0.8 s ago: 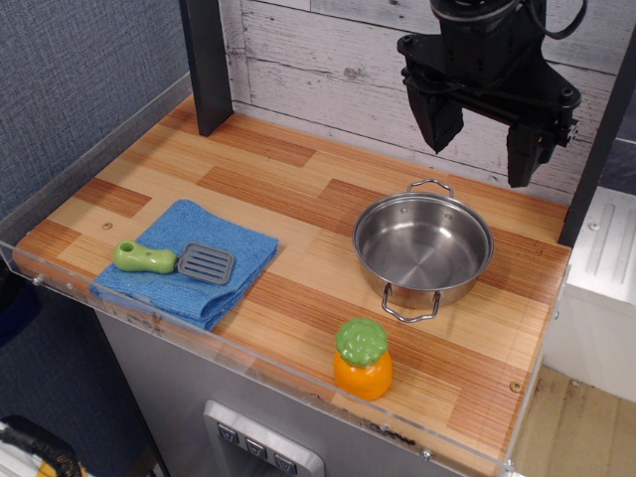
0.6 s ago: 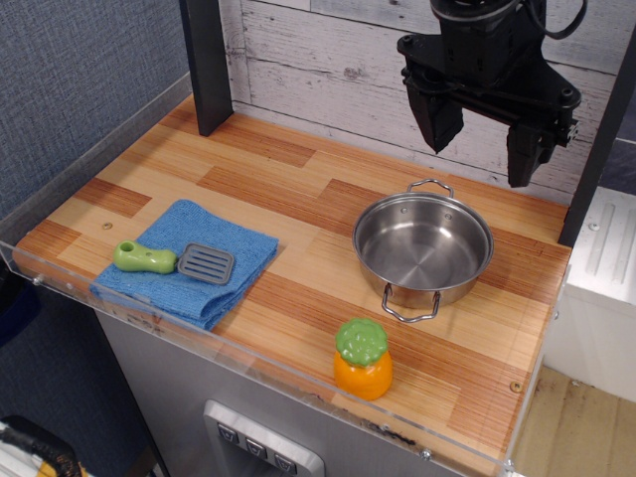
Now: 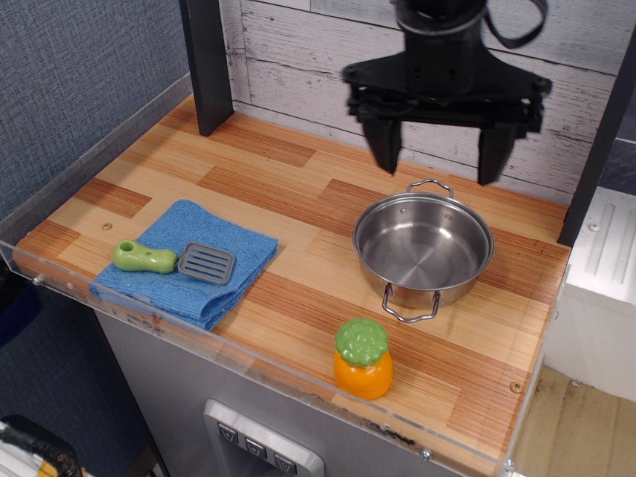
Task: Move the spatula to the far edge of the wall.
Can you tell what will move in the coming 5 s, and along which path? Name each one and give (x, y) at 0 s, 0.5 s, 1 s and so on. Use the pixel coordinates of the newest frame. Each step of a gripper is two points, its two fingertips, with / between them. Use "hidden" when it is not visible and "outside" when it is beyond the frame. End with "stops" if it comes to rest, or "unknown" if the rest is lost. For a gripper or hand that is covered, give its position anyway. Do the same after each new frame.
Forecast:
green-handled grey spatula: (175, 260) (175, 260) (175, 260) (175, 260) (175, 260) (175, 260) (175, 260) (175, 260) (176, 261) (176, 261) (206, 218)
black robot gripper: (390, 172)/(485, 183) (322, 208)/(418, 187) (255, 227)/(329, 190) (188, 245)/(239, 193) (120, 263)/(149, 197) (131, 269)/(153, 207) (136, 275)/(157, 217) (137, 282)/(158, 227) (142, 280)/(155, 244) (143, 278)/(154, 252) (174, 234)/(184, 209)

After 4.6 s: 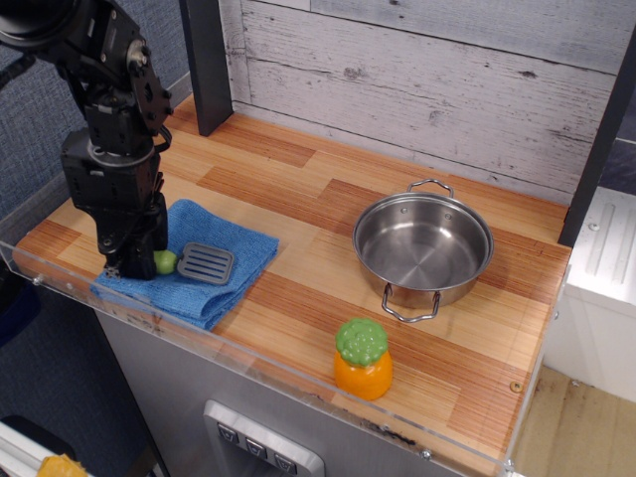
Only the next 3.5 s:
green-handled grey spatula: (176, 261) (214, 207) (252, 152) (296, 145) (335, 165) (354, 170) (357, 173) (358, 174)
black robot gripper: (143, 277)/(154, 251) (181, 223)/(192, 198) (219, 169)/(229, 145) (265, 160)/(275, 138) (305, 177)/(314, 157) (324, 185)/(333, 164) (325, 200)/(340, 161) (322, 195)/(340, 147)

